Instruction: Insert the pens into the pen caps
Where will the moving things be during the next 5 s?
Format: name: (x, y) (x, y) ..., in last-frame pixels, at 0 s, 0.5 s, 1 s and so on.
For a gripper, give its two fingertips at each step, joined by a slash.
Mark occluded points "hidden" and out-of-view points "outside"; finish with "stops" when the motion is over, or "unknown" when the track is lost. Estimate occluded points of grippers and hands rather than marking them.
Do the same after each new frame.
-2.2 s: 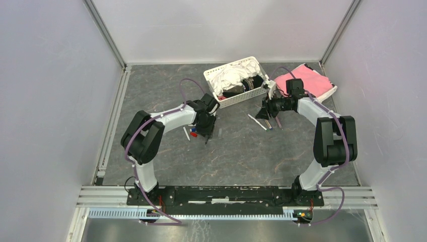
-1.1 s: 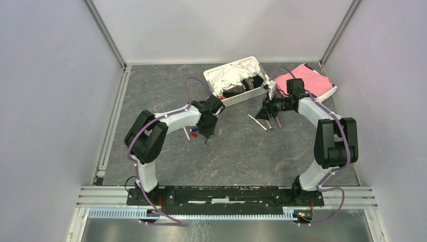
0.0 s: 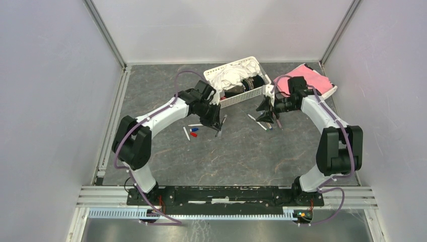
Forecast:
thin dark pen: (221, 126) (228, 126) (231, 127) (232, 128) (233, 129) (233, 131) (233, 131) (233, 132) (234, 132) (242, 133) (250, 134)
robot's left gripper: (219, 129)/(220, 129) (229, 130)/(229, 130) (230, 131)/(230, 131) (231, 132)/(231, 132) (232, 133)/(232, 133) (232, 133)/(232, 133) (233, 133)/(233, 133) (233, 134)/(233, 134) (233, 134)/(233, 134) (225, 127)/(231, 128) (207, 117)/(218, 117)
robot's right gripper: (256, 120)/(256, 110) (248, 133)/(241, 118) (247, 132)/(240, 117) (247, 132)/(240, 117) (244, 133)/(236, 120) (239, 129)/(231, 118) (236, 127)/(230, 119) (235, 131)/(230, 126) (232, 130)/(231, 129) (236, 135)/(236, 135) (250, 137)/(250, 137)

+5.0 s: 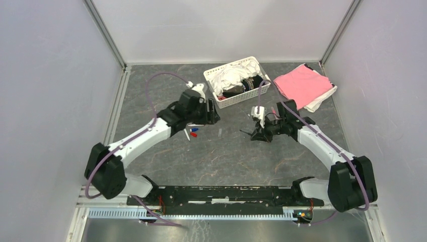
thin dark pen: (250, 134) (257, 135) (258, 135) (258, 135) (258, 135) (259, 140) (256, 145) (252, 151) (240, 150) (237, 150) (235, 150)
robot's left gripper: (207, 118)/(219, 118) (217, 127)/(223, 128) (216, 129)/(221, 129) (217, 131)/(221, 132) (219, 132)/(221, 133) (219, 134)/(220, 134) (220, 131)/(221, 131) (221, 134)/(221, 133) stops
robot's right gripper: (251, 137)/(251, 137) (257, 139)/(257, 139) (258, 139)/(258, 139) (258, 138)/(258, 138) (258, 138)/(258, 138) (257, 143)/(257, 143) (256, 148)/(256, 148) (250, 154)/(250, 154) (238, 153)/(238, 153) (237, 152)/(237, 152) (233, 154)/(233, 154)

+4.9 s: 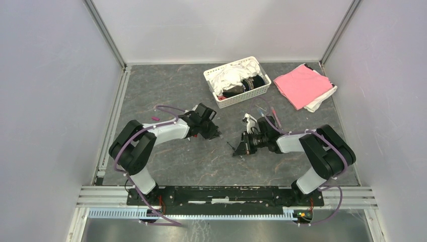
thin dark pen: (235, 150) (233, 148) (230, 147) (230, 147) (229, 146) (229, 146) (229, 146) (229, 146) (228, 146) (229, 144) (230, 140)
robot's right gripper: (234, 154)/(234, 154) (232, 153)/(232, 153) (229, 152)/(229, 152) (229, 153)/(229, 153) (228, 152)/(228, 152) (228, 152)/(228, 152) (229, 152)/(229, 152) (228, 152)/(228, 152) (228, 151)/(228, 151) (227, 149)/(227, 149) (225, 143)/(225, 143)

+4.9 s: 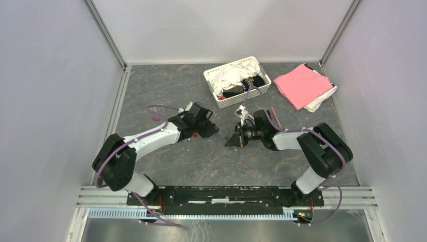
thin dark pen: (230, 141) (226, 134) (229, 119) (236, 108) (237, 104) (238, 101) (238, 100) (238, 100) (236, 98) (234, 97) (231, 101)
clear pen cap: (219, 131) (221, 128) (223, 111) (230, 95) (233, 90) (234, 88) (234, 88) (234, 88) (233, 87) (230, 88) (226, 90)
robot's left gripper: (218, 130)/(218, 130) (217, 128)/(221, 124) (213, 105)/(224, 103) (212, 80)/(221, 89) (224, 73)/(226, 81) (234, 79)/(235, 85) (238, 82)/(239, 84) (240, 82)/(240, 82) (241, 85)/(241, 85) (239, 87)/(239, 87) (232, 84)/(232, 85)
robot's right gripper: (225, 144)/(225, 144) (222, 136)/(222, 136) (225, 126)/(225, 126) (232, 114)/(232, 114) (234, 110)/(234, 110) (233, 106)/(233, 106) (233, 106)/(233, 106) (232, 105)/(232, 105) (231, 103)/(231, 103) (229, 103)/(229, 103) (226, 104)/(226, 104)

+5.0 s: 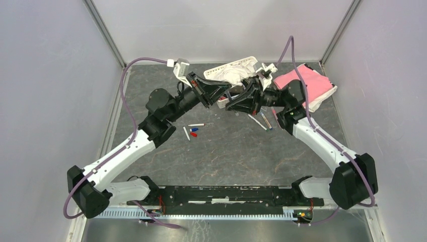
thin dark pen: (231, 101) (237, 110) (267, 112) (270, 115) (269, 120) stops
clear pen cap: (226, 90) (233, 100) (262, 103) (265, 107) (264, 113) (264, 113) (264, 113) hidden hidden hidden hidden
magenta pen cap: hidden hidden hidden (155, 119) hidden hidden (155, 119) (155, 119) (154, 120) (157, 121) (164, 123)
robot's left gripper: (231, 85)/(232, 86) (222, 92)/(233, 94) (199, 98)/(216, 98) (192, 110)/(210, 109) (186, 109)/(203, 107) (170, 111)/(182, 105) (157, 115)/(160, 112) (152, 123)/(157, 118) (152, 122)/(156, 119) (150, 122)/(151, 121) (159, 124)/(160, 124)
robot's right gripper: (226, 105)/(226, 105) (235, 113)/(235, 113) (267, 117)/(267, 117) (272, 119)/(274, 118) (271, 116)/(276, 114) (261, 109)/(265, 105) (259, 111)/(263, 107) (258, 111)/(262, 107) (258, 112)/(261, 108) (257, 113)/(261, 109) (255, 116)/(258, 112)

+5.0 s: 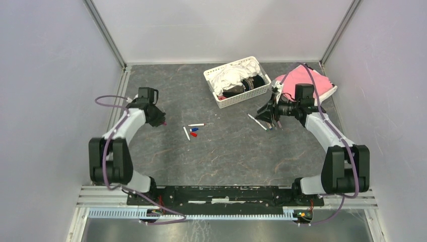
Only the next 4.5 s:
magenta pen cap: (164, 123) (204, 116) (239, 109) (240, 108) (240, 107) (239, 109) (238, 111) hidden hidden hidden
robot's left gripper: (163, 122)/(163, 122) (222, 108)/(223, 108) (239, 108)/(240, 109) (240, 108)/(241, 109) (241, 108)/(241, 108) (231, 100)/(241, 102) (237, 101)/(242, 102) (233, 102)/(241, 101) stops
robot's right gripper: (255, 117)/(257, 112) (239, 129)/(244, 115) (235, 120)/(240, 112) (236, 116)/(239, 112) (237, 112)/(238, 112) (236, 115)/(237, 114) (235, 115)/(236, 114) (235, 110)/(236, 109) stops

